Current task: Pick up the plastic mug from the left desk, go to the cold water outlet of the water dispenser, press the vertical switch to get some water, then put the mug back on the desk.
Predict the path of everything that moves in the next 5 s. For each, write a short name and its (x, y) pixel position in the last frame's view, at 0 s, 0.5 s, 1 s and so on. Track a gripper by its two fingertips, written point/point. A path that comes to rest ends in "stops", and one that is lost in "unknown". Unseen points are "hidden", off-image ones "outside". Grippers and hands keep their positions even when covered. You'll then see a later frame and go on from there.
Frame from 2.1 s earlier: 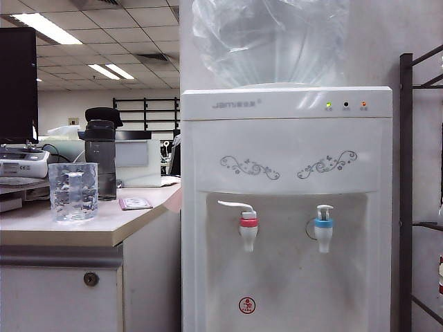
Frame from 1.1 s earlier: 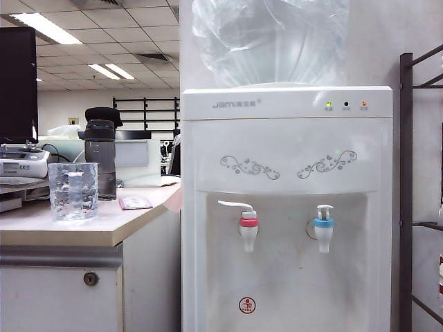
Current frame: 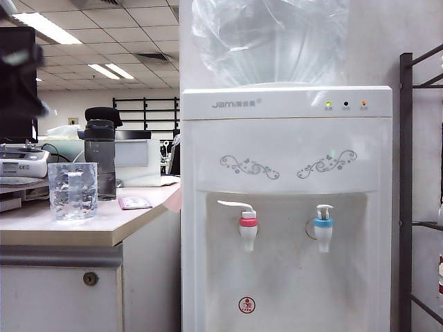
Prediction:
clear plastic mug: (73, 192) (73, 192) (73, 192) (73, 192) (73, 192) (65, 194) (59, 196) (61, 196) (66, 194) stops
robot's left gripper: (47, 117)/(49, 117) (43, 178)/(90, 174) (65, 190)/(104, 187) (82, 195)/(117, 191) (87, 192)/(119, 191) (93, 192)/(103, 192) (96, 190)/(100, 190) (96, 187)/(101, 187) (89, 188)/(94, 188) (103, 189)/(107, 187) (110, 190)/(125, 187)

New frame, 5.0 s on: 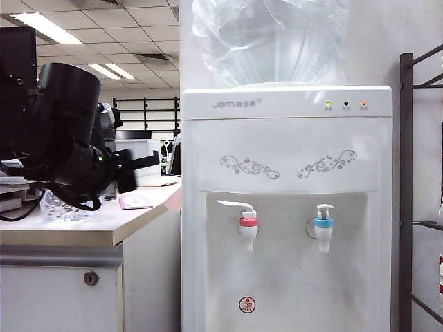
clear plastic mug: (66, 194) (66, 194) (67, 193) (68, 193) (69, 192) (69, 191) (69, 190) (80, 175) (88, 150) (108, 77) (129, 38)
robot's left gripper: (109, 190)/(125, 187) (100, 182)/(121, 179) (97, 178)/(118, 175) (99, 189)/(119, 187) (102, 192)/(122, 190) (101, 187)/(117, 185) (106, 180)/(108, 180) (118, 164)/(120, 164) (126, 141)/(128, 141) (145, 53)/(147, 53) (168, 5)/(169, 4)

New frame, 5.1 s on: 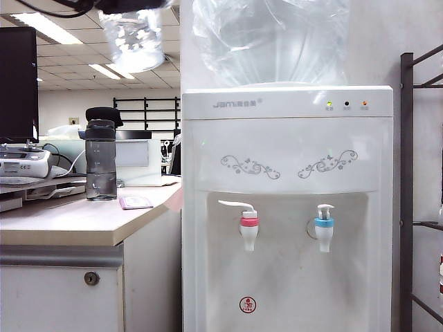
clear plastic mug: (132, 33) (171, 18) (219, 21) (278, 69) (327, 212) (324, 269) (342, 292) (324, 294) (330, 292) (328, 274) (329, 275)
robot's left gripper: (171, 2)/(172, 1) outside outside (316, 5)/(318, 2) (396, 204)/(399, 203) (385, 242)/(388, 242) (389, 268)/(393, 268) (361, 273)/(364, 273) (374, 276)/(377, 276) (369, 255)/(372, 255) (371, 253)/(374, 253)

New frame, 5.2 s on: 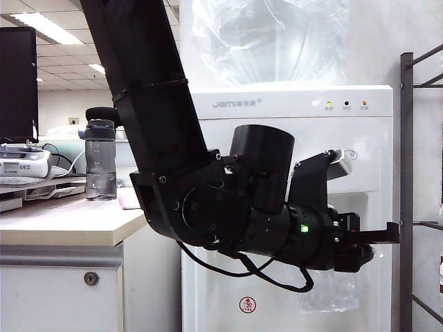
clear plastic mug: (329, 275) (336, 278) stops
robot's left gripper: (371, 253)/(374, 253) (384, 256)/(387, 256) (384, 255)/(386, 255) (383, 255)/(386, 255) stops
robot's right gripper: outside (416, 46)/(418, 48) (366, 157)/(367, 159) (361, 183)/(362, 185) (347, 182)/(348, 184) (327, 185)/(328, 186) (330, 190)/(331, 192) (334, 195)/(336, 197) (340, 181)/(341, 182) (347, 192)/(347, 192) (347, 191)/(347, 190)

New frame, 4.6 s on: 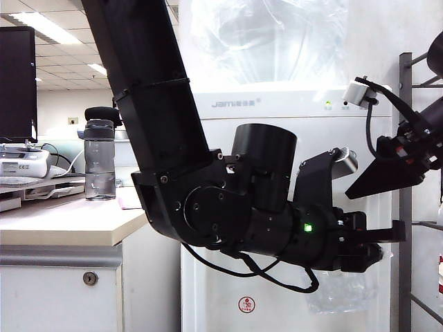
robot's right gripper: (348, 194)/(348, 194) (344, 189)/(345, 188) (339, 185)/(339, 184) (335, 196)/(335, 195) (335, 206)/(335, 204) (331, 200)/(331, 199) (328, 203)/(328, 202) (332, 204)/(332, 203) (324, 200)/(325, 200) (322, 199)/(323, 199) (319, 205)/(320, 205)

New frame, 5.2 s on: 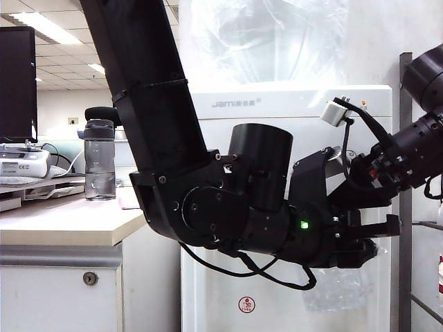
robot's right gripper: (319, 208)/(319, 208) (320, 217)/(320, 216) (317, 208)/(318, 208) (317, 206)/(317, 206) (319, 200)/(320, 200) (316, 189)/(316, 189) (313, 195)/(314, 195) (313, 205)/(314, 205) (313, 206)/(314, 206) (314, 208)/(314, 208) (314, 212)/(315, 211)

